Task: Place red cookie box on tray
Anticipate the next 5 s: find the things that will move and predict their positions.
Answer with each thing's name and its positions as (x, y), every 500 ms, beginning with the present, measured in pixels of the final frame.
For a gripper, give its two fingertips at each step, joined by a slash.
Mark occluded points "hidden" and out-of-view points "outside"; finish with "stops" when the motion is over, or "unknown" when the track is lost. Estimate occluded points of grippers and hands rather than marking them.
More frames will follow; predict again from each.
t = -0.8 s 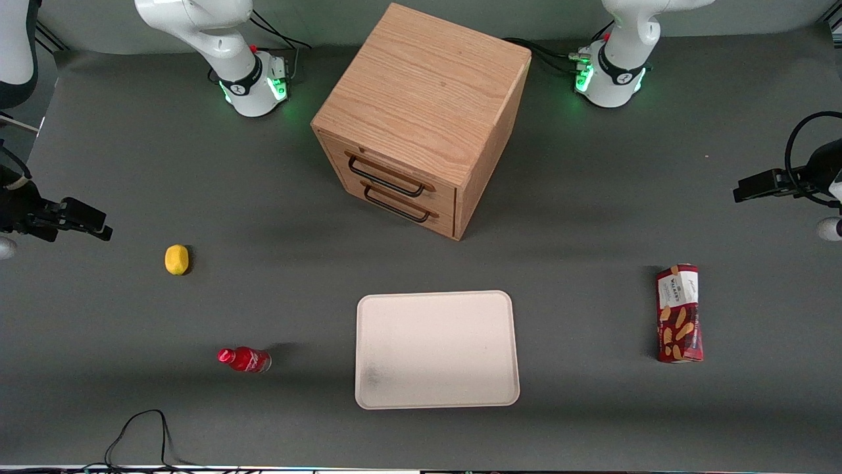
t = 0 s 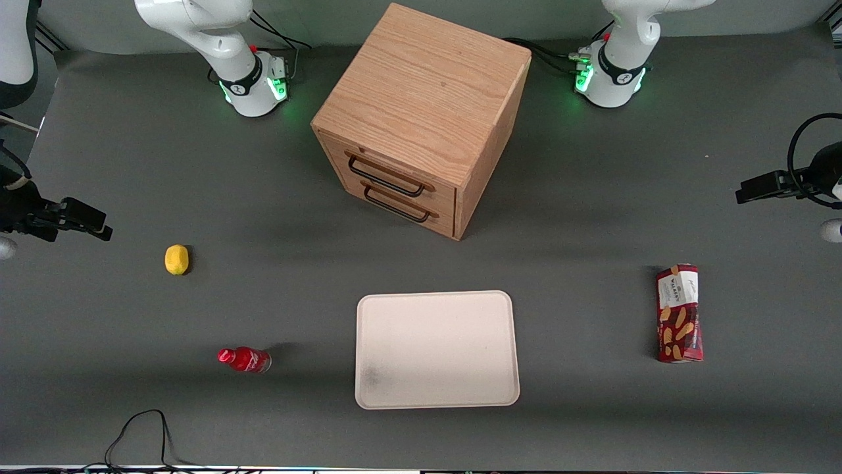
red cookie box: (679, 313) (679, 313) (679, 313) (679, 313) (679, 313) (679, 313) (679, 313) (678, 313) (680, 310) (716, 264) (725, 223)
gripper: (739, 198)/(793, 194) (746, 199)/(800, 195) (771, 238)/(827, 240) (767, 306)/(819, 308) (720, 321)/(766, 325) (682, 323)/(721, 328) (663, 314)/(699, 318) (666, 313)/(687, 316) (675, 313)/(677, 314) (714, 277)/(716, 278) (758, 207)/(761, 208)

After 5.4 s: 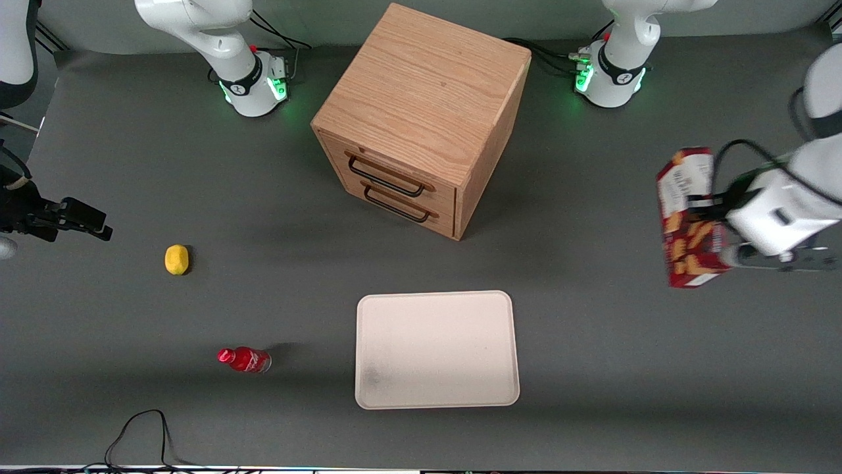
red cookie box: (692, 217) (559, 280) (508, 311) (498, 329) (494, 334) stops
gripper: (690, 218)/(692, 218) (554, 281)/(556, 281) (506, 312)/(508, 311) (499, 329)/(500, 329) (494, 333)/(495, 333) (491, 337)/(495, 336) (478, 342)/(508, 333) (479, 337)/(514, 327) (517, 308)/(559, 300) (616, 271)/(666, 271) (704, 206)/(757, 205)

